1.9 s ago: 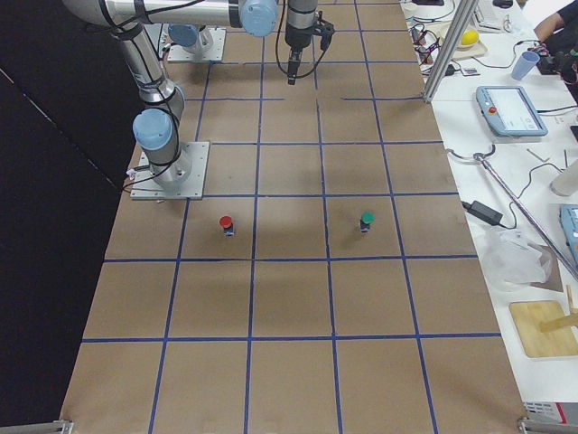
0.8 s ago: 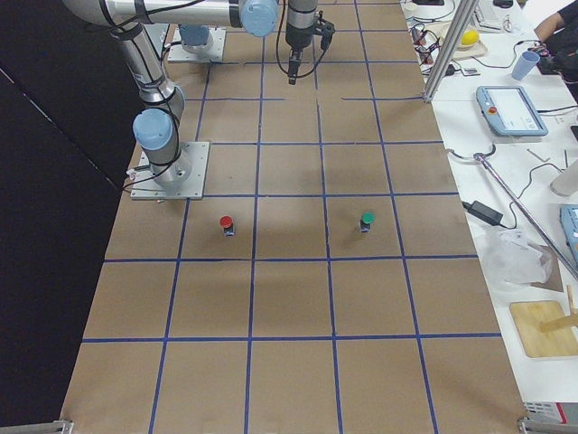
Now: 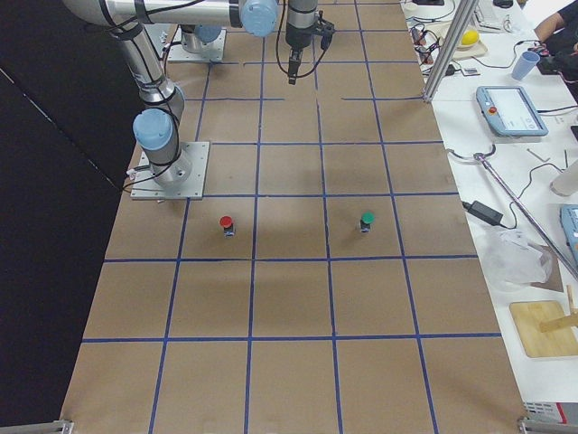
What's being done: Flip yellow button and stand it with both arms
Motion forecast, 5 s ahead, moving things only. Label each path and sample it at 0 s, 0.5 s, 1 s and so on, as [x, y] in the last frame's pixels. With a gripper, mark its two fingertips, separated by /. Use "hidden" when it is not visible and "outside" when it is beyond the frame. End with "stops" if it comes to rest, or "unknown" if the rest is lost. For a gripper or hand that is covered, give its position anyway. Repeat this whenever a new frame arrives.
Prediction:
black two-finger gripper: [292, 84]/[292, 76] [292, 84]/[292, 76] [292, 84]/[292, 76] [295, 85]/[295, 77] [299, 86]/[299, 78] [303, 87]/[303, 79] [301, 88]/[302, 80] [301, 89]/[301, 81] [301, 86]/[300, 78] [301, 70]/[299, 62] [303, 51]/[299, 45]

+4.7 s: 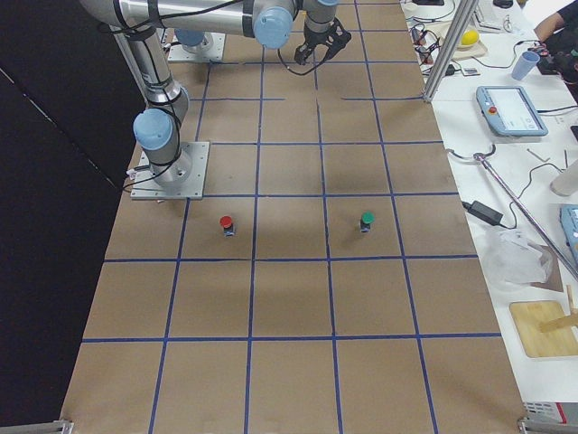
black two-finger gripper: [301, 63]/[298, 56] [305, 42]/[299, 37] [309, 23]/[301, 20] outside outside outside outside outside outside outside outside

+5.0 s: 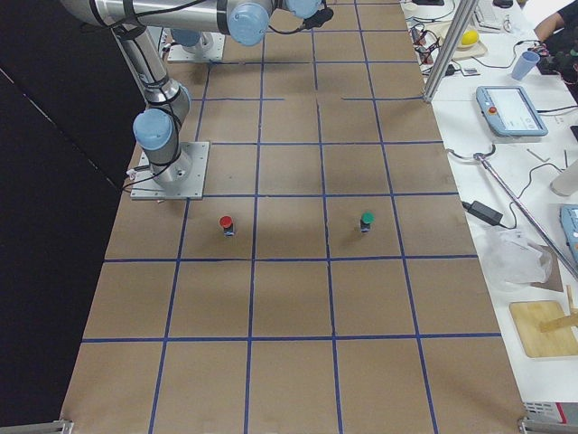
yellow push button: hidden hidden [320, 89] [314, 147] [309, 185] [306, 212] [304, 214] [303, 217] stops
black two-finger gripper: outside outside [321, 89]/[313, 89] [315, 152]/[307, 150] [311, 189]/[303, 188] [308, 215]/[300, 214] [310, 214]/[298, 214] [312, 214]/[295, 214] [315, 212]/[294, 214] [322, 206]/[295, 212] [317, 171]/[300, 172]

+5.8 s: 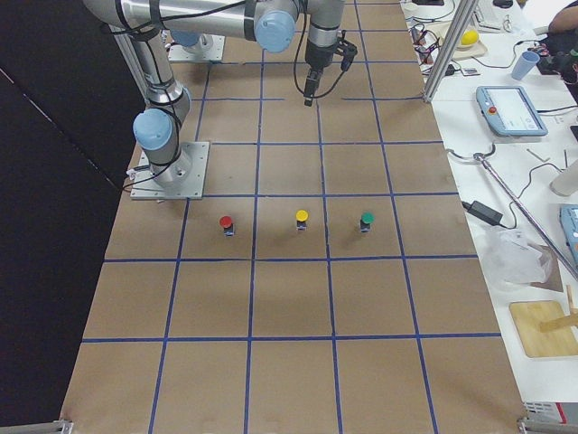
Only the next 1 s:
black two-finger gripper: [308, 105]/[310, 96] [296, 85]/[297, 77] [290, 86]/[291, 78]

